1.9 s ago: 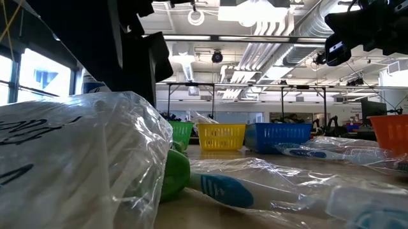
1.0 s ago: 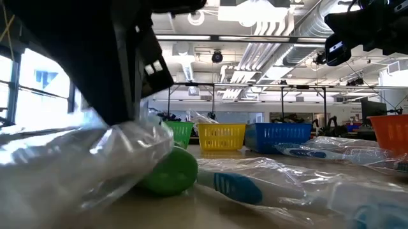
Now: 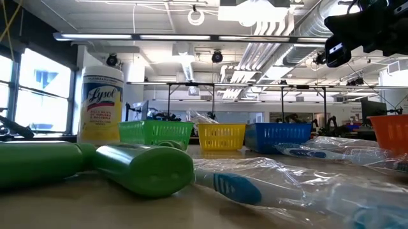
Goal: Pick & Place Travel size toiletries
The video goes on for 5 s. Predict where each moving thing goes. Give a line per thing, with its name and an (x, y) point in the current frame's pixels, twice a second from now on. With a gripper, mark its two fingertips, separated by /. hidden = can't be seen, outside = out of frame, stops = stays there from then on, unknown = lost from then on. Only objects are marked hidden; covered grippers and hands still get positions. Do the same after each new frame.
clear bag of cotton swabs: hidden (51, 8) (42, 11) (28, 15) (17, 14) hidden hidden hidden hidden hidden hidden
robot's left gripper: outside outside outside outside outside outside outside outside outside outside (137, 20)/(137, 20)
robot's right gripper: (326, 21)/(326, 21) (322, 23)/(322, 23) (321, 28)/(321, 28) (320, 31)/(320, 32) (320, 32)/(320, 32) (320, 32)/(320, 32) (320, 32)/(320, 32) (320, 32)/(320, 32) (320, 32)/(320, 32) (315, 33)/(315, 33) (314, 34)/(314, 34)

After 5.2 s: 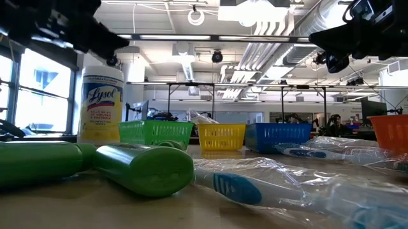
toothbrush in clear wrapper: (394, 166) (394, 166) (394, 166) (394, 166) (394, 166) (394, 166) (394, 166) (394, 166) (394, 166) (390, 161) (382, 149)
robot's left gripper: (129, 45)/(129, 45) (121, 83)/(121, 83) (117, 87)/(117, 87) (121, 73)/(121, 73) (123, 67)/(123, 67) (126, 75)/(126, 75) stops
robot's right gripper: (309, 37)/(309, 37) (311, 36)/(311, 36) (308, 46)/(308, 46) (308, 47)/(308, 47) (313, 32)/(313, 32) (314, 25)/(313, 25) (381, 31)/(380, 31) outside outside outside outside

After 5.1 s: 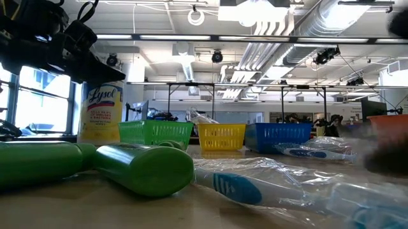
toothbrush in clear wrapper: (380, 146) (363, 17) hidden hidden hidden hidden hidden hidden hidden hidden hidden
robot's left gripper: (125, 77)/(125, 77) (125, 77)/(125, 77) (124, 78)/(124, 78) (123, 82)/(123, 82) (123, 82)/(123, 82) (123, 83)/(123, 83) (121, 86)/(121, 86) (119, 91)/(119, 91) stops
robot's right gripper: outside outside outside outside outside outside outside (407, 19)/(406, 19) outside outside outside

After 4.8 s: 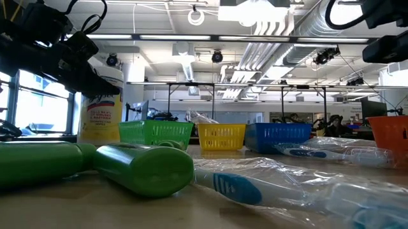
robot's left gripper: (119, 92)/(119, 92) (119, 91)/(119, 91) (120, 90)/(120, 90) (123, 84)/(123, 84) (122, 79)/(122, 79) (121, 78)/(121, 78) (119, 83)/(119, 83) (129, 68)/(128, 68) (164, 54)/(154, 52) (194, 94)/(174, 99) (189, 126)/(163, 132)
robot's right gripper: outside outside outside outside outside (344, 23)/(344, 23) (344, 25)/(344, 25) (344, 31)/(344, 31) (346, 23)/(346, 23) (350, 21)/(350, 21) (359, 20)/(359, 20)

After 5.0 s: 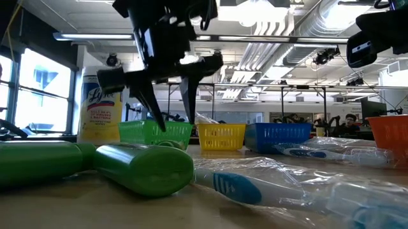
small green bottle: (170, 148) (170, 148) (170, 148) (182, 122) (215, 100) (248, 79) (263, 77) (268, 92) (272, 117) (273, 122) hidden
robot's left gripper: (189, 126)/(163, 132) (181, 142)/(154, 147) (181, 155)/(156, 159) (187, 127)/(170, 131) (229, 66)/(222, 59) (254, 64)/(259, 54) (267, 54)/(273, 45) (266, 99)/(274, 91) (270, 126)/(279, 119) (268, 129)/(279, 120) (266, 131)/(278, 121)

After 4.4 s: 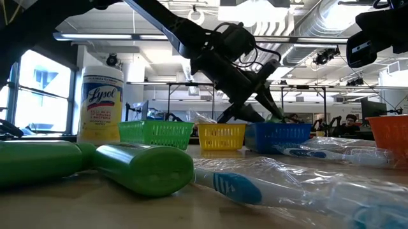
robot's left gripper: (270, 127)/(279, 119) (266, 131)/(278, 120) (271, 103)/(281, 92) (232, 22)/(232, 19) outside outside (103, 45)/(103, 45) (105, 70)/(105, 70) (104, 78)/(104, 78) stops
robot's right gripper: (359, 19)/(359, 19) (359, 19)/(359, 19) (359, 19)/(359, 19) (358, 19)/(358, 19) (359, 19)/(359, 19) (358, 19)/(358, 19) (358, 20)/(358, 20) (358, 23)/(358, 23) (356, 18)/(356, 18) (333, 21)/(333, 21) (286, 59)/(286, 59)

